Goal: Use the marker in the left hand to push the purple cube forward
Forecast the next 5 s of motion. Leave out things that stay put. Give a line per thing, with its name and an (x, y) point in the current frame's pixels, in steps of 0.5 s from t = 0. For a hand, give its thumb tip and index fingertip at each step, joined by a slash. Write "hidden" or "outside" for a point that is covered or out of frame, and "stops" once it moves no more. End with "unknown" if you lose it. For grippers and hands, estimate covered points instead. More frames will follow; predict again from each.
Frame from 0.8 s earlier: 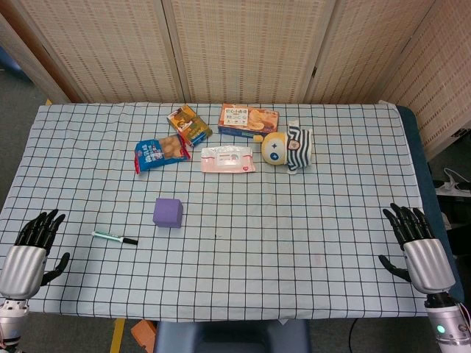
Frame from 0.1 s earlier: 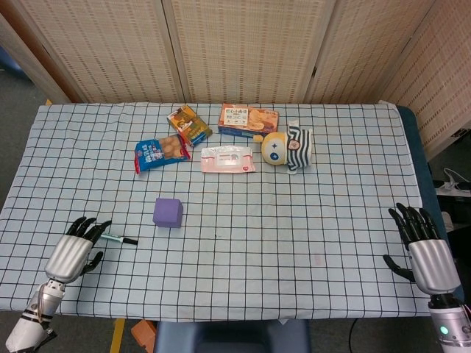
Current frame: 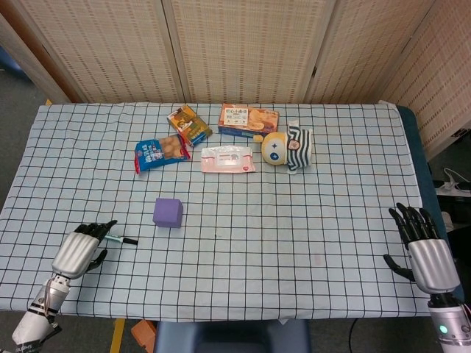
green marker with black cap: (115, 238) (115, 238) (115, 238) (115, 238) (115, 237) (117, 225) (125, 214) (140, 210) (158, 209) (175, 212) (188, 213)
purple cube: (168, 213) (168, 213) (168, 213) (168, 213) (168, 213) (168, 213) (168, 213) (175, 213) (192, 215) (209, 218) (221, 220)
left robot hand: (105, 250)/(116, 221) (108, 245)/(116, 226) (111, 242)/(118, 228) (111, 240)/(117, 229) (111, 239)/(115, 229) (112, 228)/(115, 218) (122, 217)/(125, 207) (137, 212)/(141, 202) (153, 212)/(159, 201) (170, 214)/(177, 203) (183, 215)/(191, 204)
right robot hand: (384, 255)/(389, 209) (384, 255)/(389, 209) (384, 256)/(387, 210) (382, 258)/(385, 211) (381, 259)/(383, 213) (380, 260)/(382, 214) (383, 259)/(384, 213) (386, 258)/(388, 211) (388, 258)/(391, 210) (390, 259)/(394, 210) (394, 258)/(400, 210)

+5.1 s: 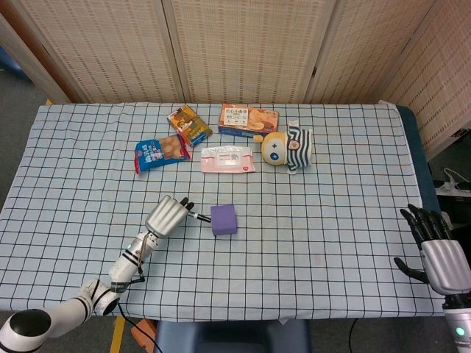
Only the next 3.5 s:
green marker with black cap: (190, 213) (208, 218) (221, 219) (232, 220) (221, 214) (161, 200) (127, 202) (127, 205)
purple cube: (224, 220) (241, 221) (251, 220) (257, 218) stops
left robot hand: (185, 215)/(194, 204) (204, 220)/(213, 210) (218, 222)/(226, 211) (229, 222)/(238, 211) (217, 216)/(225, 205) (156, 202)/(162, 190) (122, 208)/(128, 191) (124, 220)/(132, 191)
right robot hand: (394, 258)/(401, 210) (398, 260)/(405, 210) (403, 260)/(412, 210) (408, 260)/(418, 210) (407, 261)/(418, 211) (402, 264)/(409, 214) (397, 265)/(403, 216) (396, 265)/(402, 216)

